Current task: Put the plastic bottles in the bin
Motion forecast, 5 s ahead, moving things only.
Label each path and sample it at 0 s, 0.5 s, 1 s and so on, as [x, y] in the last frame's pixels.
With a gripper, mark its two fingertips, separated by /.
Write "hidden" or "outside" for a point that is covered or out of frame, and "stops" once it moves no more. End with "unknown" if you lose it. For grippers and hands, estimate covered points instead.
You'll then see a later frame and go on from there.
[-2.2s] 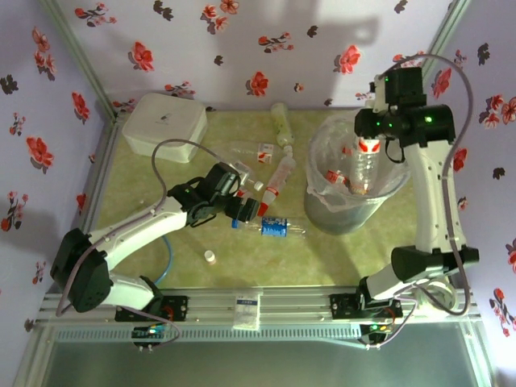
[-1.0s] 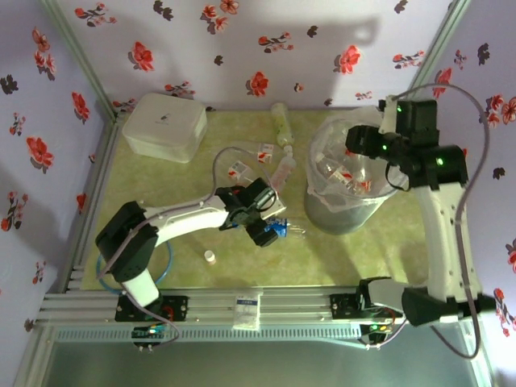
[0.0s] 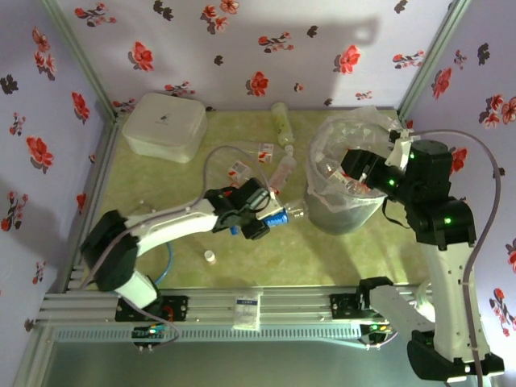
blue-label bottle: [272, 219] [250, 162] [254, 163] [285, 120] [309, 141] [334, 161] [350, 175] [351, 178] [352, 179] hidden hidden
red-label cola bottle: [234, 190] [234, 190] [234, 190] [234, 190] [234, 190] [234, 190] [234, 190] [234, 190] [234, 190] [231, 182] [227, 170]
robot's left gripper: [255, 214]/[264, 228] [233, 175]/[247, 182] [243, 176]/[254, 181] [234, 171]/[257, 183] [232, 179]/[256, 189] [231, 183]/[255, 191] [227, 184]/[252, 188] [217, 190]/[243, 185] [222, 192]/[246, 184] [228, 196]/[243, 190] [221, 187]/[234, 184]
robot's right gripper: [345, 155]/[363, 163] [279, 145]/[298, 148] [251, 138]/[262, 140] [283, 93]/[296, 93] [364, 93]/[383, 88] [333, 152]/[347, 146] [338, 137]/[364, 130] [347, 160]/[358, 160] [348, 149]/[369, 149] [345, 158]/[365, 160] [293, 154]/[312, 154]

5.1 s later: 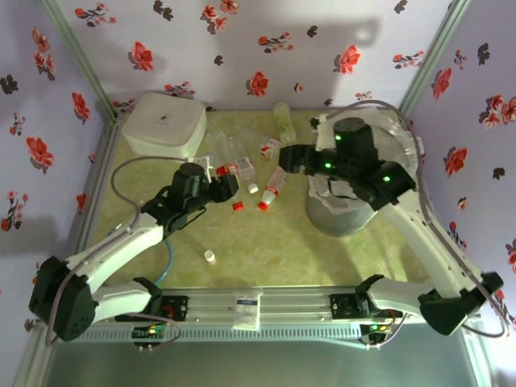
red-label cola bottle: [226, 167] [239, 167] [251, 169] [267, 165] [299, 130] [366, 116] [366, 151] [360, 168] stops
robot's left gripper: [222, 182]/[235, 180] [251, 182]/[259, 185] [252, 185]/[260, 190] [251, 184]/[260, 191] [237, 178]/[255, 190] [237, 179]/[257, 187] [219, 182]/[243, 181] [217, 184]/[242, 182] [221, 189]/[246, 186] [233, 178]/[258, 172] [236, 179]/[250, 177]
robot's right gripper: [280, 154]/[299, 153] [246, 148]/[267, 148] [251, 144]/[271, 146] [255, 143]/[269, 145] [280, 105]/[292, 106] [375, 83]/[394, 81] [346, 131]/[359, 127] [342, 146]/[364, 140] [354, 146]/[373, 146] [358, 147]/[385, 154] [354, 154]/[379, 161]

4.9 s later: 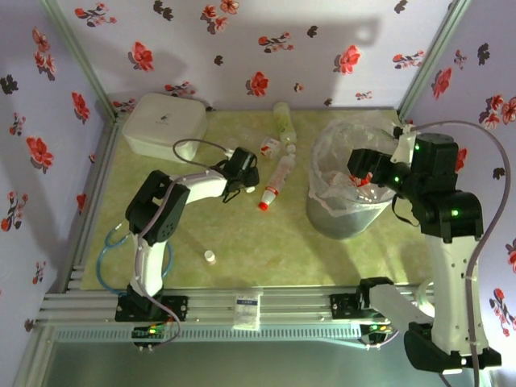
blue-label bottle: [348, 182] [348, 182] hidden hidden hidden [345, 182] [345, 182] [344, 182] [340, 182] [338, 181] [335, 181]
clear bottle with white cap: [240, 163] [223, 155] [229, 163] [249, 169] [260, 164] [300, 144] [390, 121] [392, 137] [378, 160] [376, 163] [374, 167]
robot's left gripper: [237, 178]/[252, 175] [224, 174]/[238, 172] [229, 183]/[241, 185] [249, 189]/[258, 194] [259, 183]/[268, 190] [245, 178]/[266, 193] [234, 189]/[260, 199] [236, 192]/[261, 202] [237, 194]/[262, 204] [238, 193]/[264, 203] [241, 193]/[266, 203]
robot's right gripper: [354, 156]/[379, 162] [338, 143]/[356, 150] [255, 150]/[276, 151] [246, 144]/[264, 147] [257, 137]/[271, 141] [292, 113]/[307, 113] [381, 97]/[404, 93] [376, 107]/[395, 104] [364, 129]/[381, 127] [364, 115]/[392, 113] [363, 127]/[375, 128]

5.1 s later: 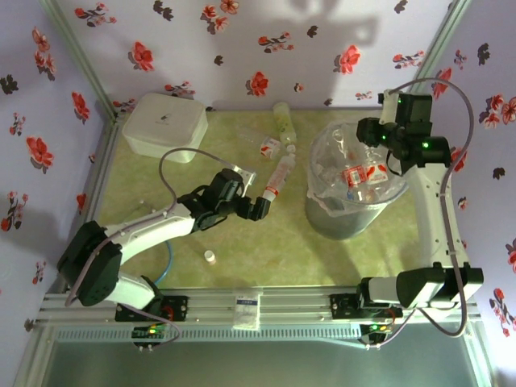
frosted bottle with red cap: [278, 181] [278, 181] [278, 181] [278, 181] [271, 173] [264, 165] [258, 159] [270, 150] [321, 115] [330, 143] [328, 157]
robot's left gripper: [241, 193]/[266, 203] [252, 193]/[276, 202] [261, 194]/[283, 203] [265, 197]/[272, 200] [252, 190]/[258, 193] [247, 180]/[254, 185] [245, 182]/[252, 186] [239, 177]/[259, 190] [232, 177]/[255, 190] [234, 179]/[258, 192] [236, 181]/[259, 194]
robot's right gripper: [362, 127]/[374, 128] [367, 115]/[395, 121] [355, 141]/[377, 149] [351, 149]/[371, 157] [335, 138]/[352, 144] [264, 127]/[287, 130] [262, 129]/[276, 131] [265, 126]/[277, 128] [353, 79]/[368, 81] [345, 108]/[359, 109] [332, 146]/[344, 147]

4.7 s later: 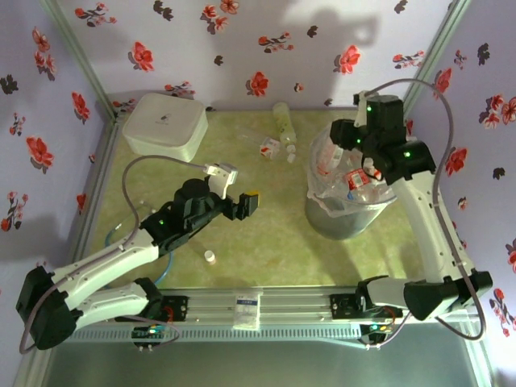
clear bottle with white cap: [264, 144] [264, 144] [264, 144] [264, 144] [264, 144] [264, 144] [264, 144] [263, 148] [260, 146] [260, 143] [253, 135]
robot's left gripper: [234, 179]/[257, 192] [236, 181]/[259, 194] [237, 183]/[261, 195] [234, 180]/[258, 187] [233, 157]/[257, 150] [253, 153]/[273, 141] [263, 158]/[281, 147] [263, 163]/[274, 156] [242, 185]/[260, 171] [267, 157]/[283, 138] [268, 163]/[280, 142]
robot's right gripper: [337, 127]/[350, 128] [331, 146]/[346, 148] [341, 129]/[362, 131] [328, 135]/[340, 136] [334, 130]/[356, 132] [342, 151]/[370, 155] [345, 156]/[373, 161] [347, 163]/[374, 168] [347, 162]/[374, 168] [346, 166]/[372, 172] [347, 168]/[373, 174]

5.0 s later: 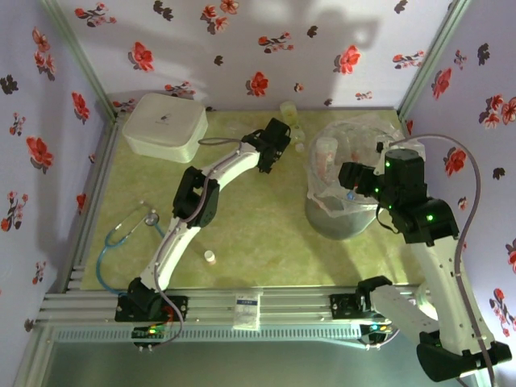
clear bottle with white cap: [253, 135] [250, 134] [247, 135] [244, 136] [244, 136] [240, 135] [238, 135] [231, 137] [239, 165] [250, 173] [262, 158]
robot's left gripper: [268, 163]/[280, 142] [266, 162]/[275, 147] [256, 161]/[265, 148] [237, 148]/[251, 129] [246, 151]/[258, 132] [244, 151]/[254, 132] [244, 150]/[251, 138] [233, 151]/[245, 144] [237, 178]/[248, 180] [250, 189]/[260, 193] [253, 187]/[263, 192]
robot's right gripper: [347, 168]/[373, 174] [346, 169]/[373, 175] [346, 171]/[372, 177] [345, 171]/[371, 177] [351, 174]/[378, 180] [350, 175]/[377, 181] [351, 175]/[378, 181] [337, 152]/[361, 157] [277, 129]/[298, 133] [243, 141]/[264, 145] [253, 142]/[267, 145]

